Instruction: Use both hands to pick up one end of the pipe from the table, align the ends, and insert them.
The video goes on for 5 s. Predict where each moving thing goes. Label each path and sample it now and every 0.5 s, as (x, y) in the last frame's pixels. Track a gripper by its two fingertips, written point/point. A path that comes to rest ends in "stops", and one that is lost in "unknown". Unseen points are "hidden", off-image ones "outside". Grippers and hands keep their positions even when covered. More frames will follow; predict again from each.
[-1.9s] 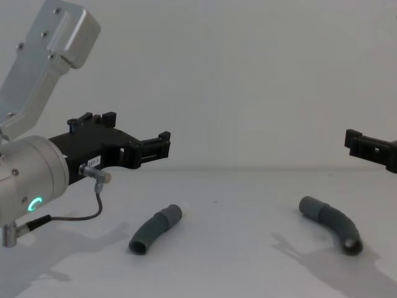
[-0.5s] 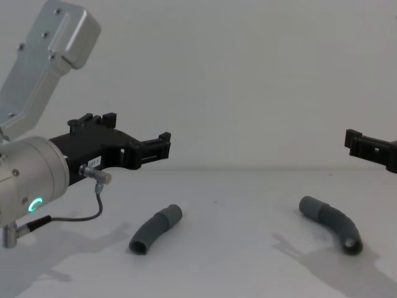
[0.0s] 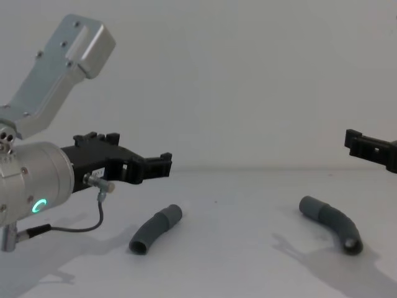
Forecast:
robot's left gripper: (115, 138)/(165, 158) (115, 154)/(162, 174) (117, 163)/(162, 183) (120, 171)/(164, 190) (123, 180)/(166, 198) (123, 190)/(166, 206) (130, 195)/(172, 209) (135, 200)/(176, 213) (139, 201)/(179, 216) (138, 205)/(178, 222) (143, 210)/(173, 223)

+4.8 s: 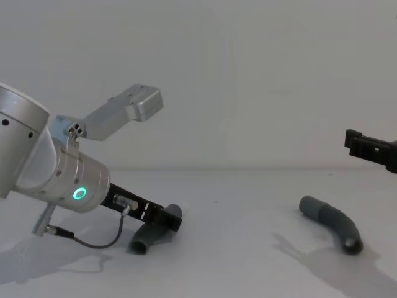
gray hose with white connector: (158, 226) (154, 225) (150, 223) stops
robot's left gripper: (140, 208)/(177, 224) (148, 213)/(167, 221) stops
robot's right gripper: (352, 142)/outside (352, 142)/outside (352, 142)/outside (352, 142)/outside (355, 155)/outside (359, 172)/outside (349, 182)/(394, 159) (331, 200)/(372, 176) (321, 215)/(362, 196) (315, 226)/(355, 208) (313, 228)/(352, 211)

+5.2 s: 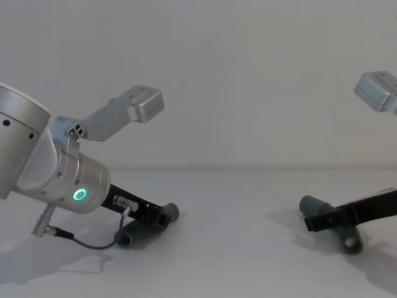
gray hose with white connector: (150, 223) (150, 223) (150, 223) (150, 223) (149, 213) (146, 195) (147, 179) (157, 173) (165, 172) (170, 179) (176, 183)
gray hose with socket end: (335, 221) (335, 221) (335, 221) (335, 223) (334, 216) (334, 202) (336, 190) (346, 188) (355, 191) (354, 205) (348, 215)
robot's left gripper: (150, 214)/(164, 220) (150, 214)/(164, 220) (150, 214)/(164, 220) (150, 214)/(164, 220) (150, 214)/(164, 220) (146, 204)/(161, 211) (143, 160)/(159, 168) (155, 149)/(170, 158) (169, 161)/(181, 172) (175, 168)/(185, 181) (183, 170)/(192, 185)
robot's right gripper: (314, 229)/(353, 212) (316, 235)/(355, 219) (320, 235)/(352, 223) (330, 232)/(344, 227) (331, 232)/(343, 227) (331, 226)/(342, 222) (329, 190)/(340, 186) (340, 183)/(348, 177) (355, 202)/(359, 193) (354, 218)/(357, 208) (345, 229)/(347, 218)

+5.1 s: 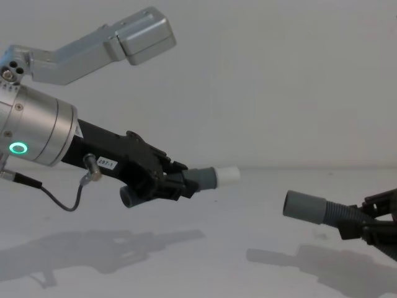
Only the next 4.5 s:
gray hose with white connector: (177, 184) (183, 189) (189, 194) (195, 196) (199, 198) (200, 199) (200, 199) (202, 199) stops
gray hose with socket end: (346, 217) (341, 220) (339, 219) (335, 218) (332, 216) (327, 213) (323, 210) (319, 207) stops
robot's left gripper: (184, 171)/(193, 186) (191, 178)/(198, 193) (196, 183)/(203, 198) (203, 185)/(209, 200) (206, 186)/(212, 202) (207, 187)/(213, 202) (208, 187)/(213, 203) (211, 187)/(216, 203) (214, 187)/(219, 203) (215, 188)/(220, 204)
robot's right gripper: (343, 231)/(345, 219) (337, 232)/(339, 220) (333, 231)/(335, 220) (330, 230)/(332, 220) (326, 228)/(328, 217) (319, 224)/(322, 214) (314, 221)/(317, 211) (309, 217)/(312, 208) (303, 217)/(306, 207) (300, 217)/(303, 208)

